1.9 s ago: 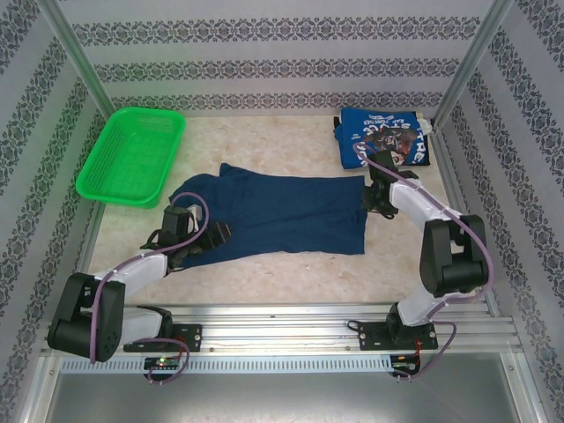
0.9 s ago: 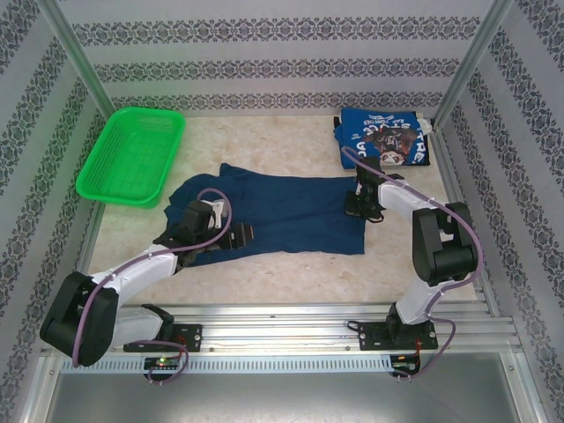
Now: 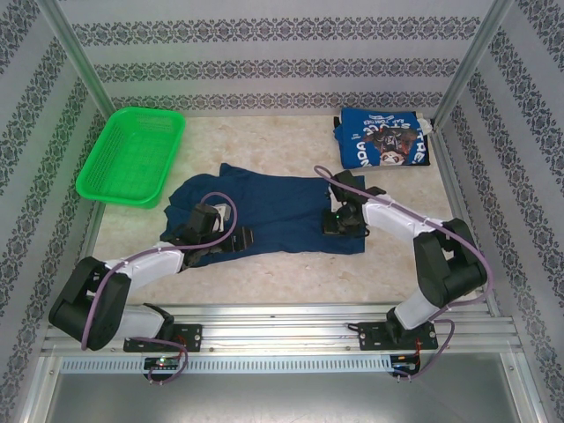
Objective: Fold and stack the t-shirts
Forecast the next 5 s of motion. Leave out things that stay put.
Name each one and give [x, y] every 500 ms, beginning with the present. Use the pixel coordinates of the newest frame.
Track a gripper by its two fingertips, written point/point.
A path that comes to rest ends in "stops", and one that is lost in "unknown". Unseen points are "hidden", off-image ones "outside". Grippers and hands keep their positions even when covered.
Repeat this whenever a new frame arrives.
left gripper: [246, 237]/[247, 241] [246, 240]/[247, 244] [246, 239]/[247, 243] [246, 239]/[247, 243] [245, 239]/[246, 243] [243, 238]/[244, 243] [238, 236]/[240, 242] [226, 231]/[230, 239] [219, 230]/[224, 237] [217, 231]/[221, 237] [216, 232]/[219, 237]
right gripper: [326, 233]/[333, 229] [323, 249]/[325, 245] [349, 235]/[351, 231] [347, 234]/[349, 230] [349, 233]/[352, 229] [362, 233]/[365, 229] [355, 238]/[358, 231] [341, 254]/[349, 250] [337, 259]/[343, 257] [345, 250]/[348, 248] [360, 231]/[362, 228]

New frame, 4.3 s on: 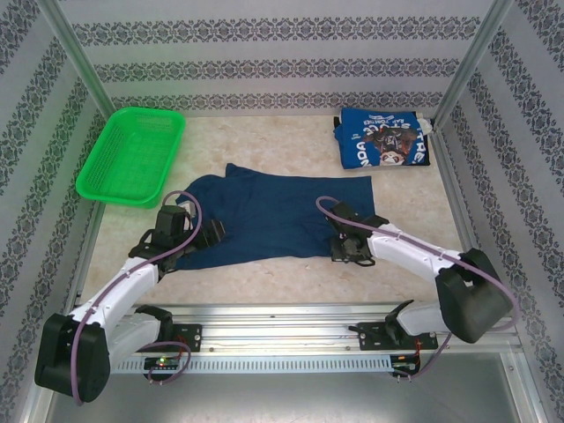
left gripper: [218, 230]/[222, 237] [217, 232]/[220, 237] [215, 233]/[218, 237] [214, 232]/[217, 237] [210, 224]/[214, 231] [207, 223]/[211, 231] [206, 230]/[209, 237] [205, 224]/[208, 231] [204, 216]/[206, 223] [209, 208]/[211, 214] [217, 199]/[218, 205]
right gripper: [338, 257]/[342, 256] [354, 239]/[356, 236] [363, 223]/[365, 219] [363, 217]/[367, 214] [350, 217]/[352, 210] [333, 230]/[333, 219] [321, 248]/[320, 238] [319, 256]/[317, 245] [319, 260]/[316, 249] stops

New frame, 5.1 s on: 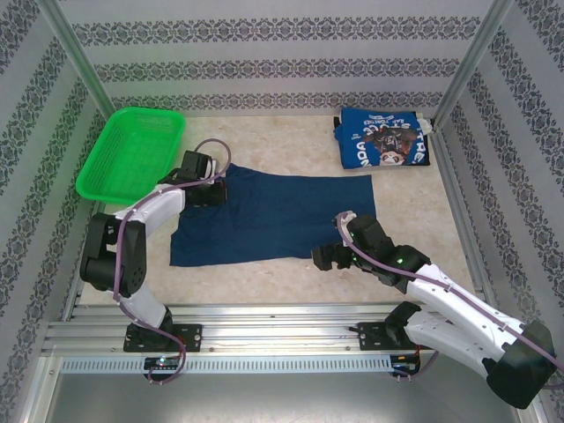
left gripper: [218, 197]/[219, 203] [224, 197]/[227, 204] [239, 176]/[240, 184] [208, 217]/[212, 228] [196, 238]/[201, 246] [187, 251]/[190, 256] [186, 253]/[189, 257] [183, 255]/[187, 259] [212, 197]/[218, 208] [227, 145]/[232, 155] [228, 159]/[239, 160]
right gripper: [319, 263]/[316, 252] [320, 264]/[316, 254] [329, 257]/[328, 247] [347, 240]/[351, 229] [350, 248]/[356, 237] [360, 250]/[363, 246] [366, 255]/[368, 250] [367, 259]/[370, 253] [360, 209]/[366, 197] [360, 182]/[375, 186] [360, 184]/[379, 190]

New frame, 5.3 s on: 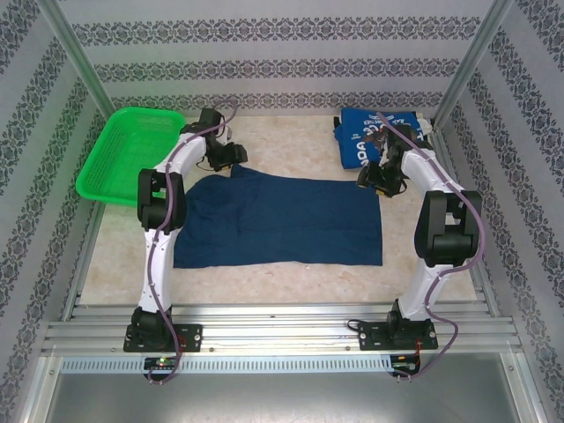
left gripper: [228, 167]/[243, 163] [231, 171]/[242, 169] [238, 166]/[242, 165] [248, 157]/[253, 157] [263, 165]/[269, 166] [265, 197]/[279, 199] [260, 186]/[276, 187] [255, 175]/[272, 176] [250, 167]/[268, 167] [251, 170]/[262, 169] [252, 167]/[256, 167]
right gripper: [360, 186]/[382, 193] [363, 183]/[385, 189] [364, 185]/[385, 191] [364, 186]/[385, 192] [365, 186]/[385, 193] [367, 186]/[386, 194] [363, 186]/[387, 195] [360, 186]/[388, 197] [358, 186]/[389, 198] [358, 187]/[389, 198] [358, 190]/[389, 203]

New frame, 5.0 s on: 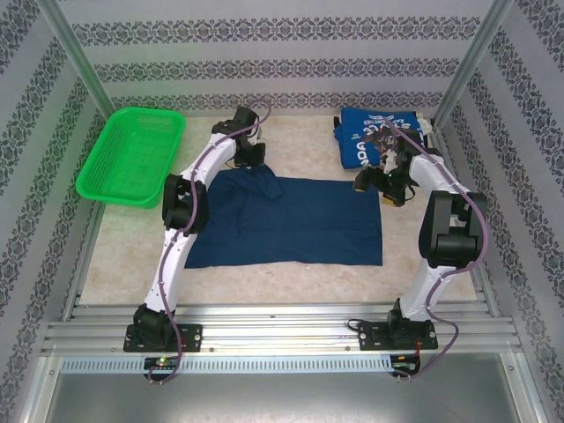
left gripper: [252, 167]/[256, 167] [246, 149]/[250, 149] [227, 131]/[232, 131] [223, 127]/[228, 127] [219, 123]/[224, 123] [216, 120]/[220, 120] [214, 127]/[217, 126] [212, 138]/[214, 136] [208, 165]/[210, 165] [204, 190]/[206, 191] [199, 204]/[202, 206]
right gripper: [358, 190]/[389, 203] [361, 180]/[390, 189] [366, 176]/[388, 183] [367, 177]/[383, 181] [369, 177]/[379, 179] [370, 177]/[375, 177] [372, 177]/[377, 177] [374, 180]/[378, 180] [374, 191]/[379, 192] [375, 203]/[379, 203] [375, 211]/[380, 211]

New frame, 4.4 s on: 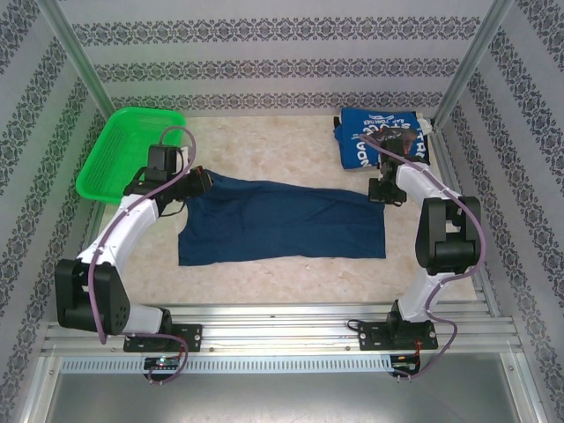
left gripper: [204, 187]/[207, 188] [200, 202]/[203, 203] [196, 216]/[198, 219] [191, 231]/[194, 234] [190, 236]/[192, 239] [189, 240]/[191, 243] [189, 241]/[191, 244] [188, 240]/[191, 244] [187, 239]/[190, 242] stops
right gripper: [375, 201]/[379, 202] [375, 209]/[380, 210] [376, 217]/[381, 218] [376, 226]/[382, 226] [373, 218]/[381, 220] [369, 213]/[381, 217] [364, 220]/[382, 223] [367, 228]/[384, 229] [372, 229]/[381, 229] [376, 227]/[381, 227] [379, 225]/[383, 225]

